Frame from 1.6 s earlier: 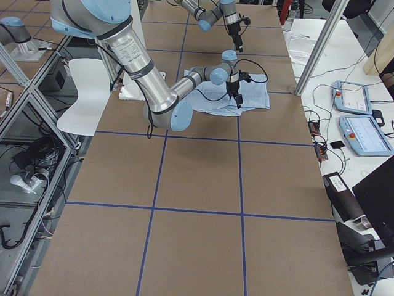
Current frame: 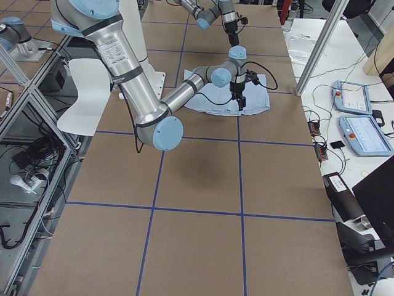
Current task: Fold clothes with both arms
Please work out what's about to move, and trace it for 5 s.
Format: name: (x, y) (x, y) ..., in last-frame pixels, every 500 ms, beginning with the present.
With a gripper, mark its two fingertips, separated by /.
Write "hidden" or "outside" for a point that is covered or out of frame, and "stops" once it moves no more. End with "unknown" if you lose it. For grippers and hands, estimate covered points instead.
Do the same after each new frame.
robot's left gripper: (234, 51)/(237, 52) (217, 54)/(220, 56) (197, 66)/(200, 70) (188, 69)/(191, 73) (187, 70)/(190, 74) (186, 71)/(189, 74) (187, 73)/(188, 74) stops
robot's right gripper: (234, 100)/(241, 110) (225, 97)/(229, 108) (213, 90)/(215, 103) (210, 87)/(211, 100) (209, 87)/(210, 100) (209, 88)/(210, 101) (209, 88)/(210, 101) (205, 87)/(205, 100) (194, 86)/(189, 97) (187, 90)/(179, 99) (186, 93)/(178, 101)

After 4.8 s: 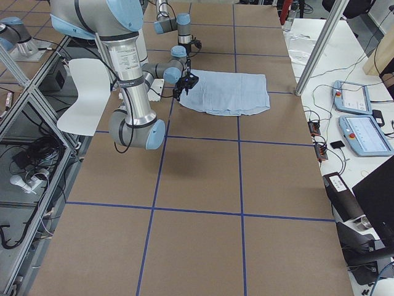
robot's right gripper: (186, 92)/(179, 101) (184, 94)/(177, 103) (184, 95)/(177, 103) (184, 95)/(177, 103) (184, 95)/(177, 103) (183, 95)/(176, 104) (183, 96)/(176, 104) (185, 95)/(178, 104) (185, 96)/(178, 104) (184, 98)/(179, 103) (183, 99)/(181, 101)

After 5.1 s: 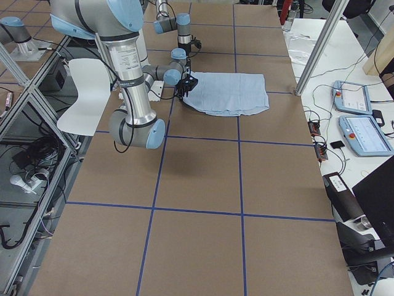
light blue shirt: (225, 93) (224, 92) (223, 91) (216, 90) (210, 89) (209, 88) (209, 88) (210, 88) (212, 89) stops
robot's left gripper: (187, 72)/(187, 72) (186, 71)/(186, 71) (185, 66)/(185, 66) (182, 59)/(182, 59) (171, 51)/(171, 51) (173, 47)/(173, 47) (186, 48)/(186, 48) (194, 50)/(194, 50) (206, 55)/(206, 55) (216, 61)/(216, 61) (221, 66)/(221, 66)
robot's right gripper: (183, 99)/(181, 101) (183, 97)/(182, 98) (183, 90)/(183, 90) (178, 83)/(178, 83) (170, 71)/(170, 71) (176, 73)/(175, 73) (195, 74)/(195, 74) (205, 76)/(205, 76) (210, 77)/(210, 78) (216, 83)/(216, 83) (222, 87)/(221, 87)

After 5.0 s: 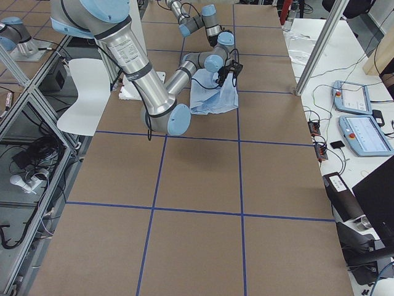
robot's left gripper: (221, 66)/(221, 66) (224, 66)/(224, 66) (229, 62)/(233, 64) (232, 56)/(237, 58) (236, 51)/(240, 54) (235, 51)/(240, 54) (235, 51)/(240, 54) (237, 49)/(241, 52) (239, 37)/(241, 41) (240, 17)/(239, 22) (237, 1)/(234, 8)
robot's right gripper: (222, 86)/(221, 87) (226, 89)/(225, 90) (232, 83)/(227, 92) (223, 77)/(218, 88) (216, 84)/(216, 95) (224, 86)/(225, 96) (236, 85)/(238, 94) (248, 82)/(250, 91) (263, 93)/(266, 105) (272, 126)/(278, 141) (255, 161)/(261, 180)

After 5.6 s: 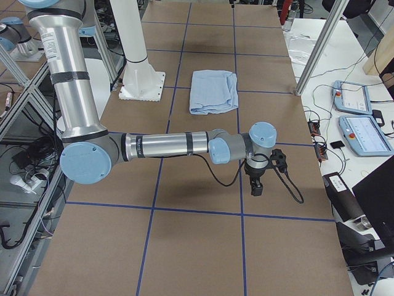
robot's left gripper: (235, 1)/(233, 7) (233, 2)/(231, 8) outside/(229, 2) outside outside stops
robot's right gripper: (248, 174)/(253, 193) (241, 189)/(245, 209) (235, 185)/(236, 205) (221, 180)/(220, 200) (215, 181)/(213, 201) (213, 183)/(211, 203) (215, 175)/(213, 196) (213, 173)/(210, 193) (213, 174)/(209, 195) (206, 182)/(205, 203) (203, 184)/(202, 205)

